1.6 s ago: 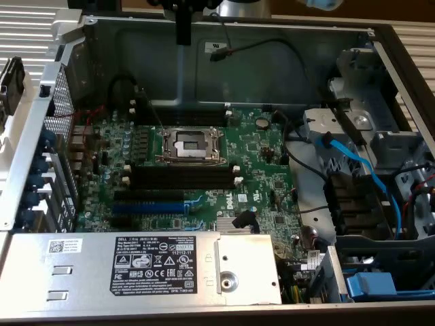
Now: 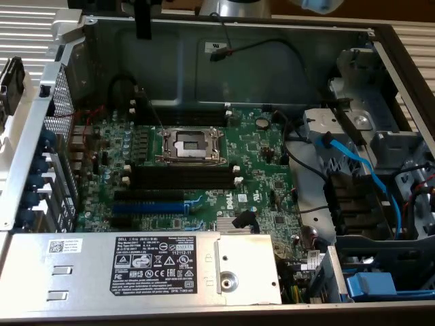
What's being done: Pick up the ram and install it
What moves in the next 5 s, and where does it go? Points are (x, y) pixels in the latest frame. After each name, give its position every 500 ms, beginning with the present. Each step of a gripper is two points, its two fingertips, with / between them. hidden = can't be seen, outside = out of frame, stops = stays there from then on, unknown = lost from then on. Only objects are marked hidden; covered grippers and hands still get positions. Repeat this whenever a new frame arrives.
gripper: (143, 41)/(143, 41) (121, 40)/(121, 40) (99, 40)/(99, 40) (72, 40)/(72, 40) (49, 38)/(48, 38) (34, 40)/(33, 40) (31, 38)/(31, 38) (21, 35)/(20, 35) (0, 34)/outside outside outside

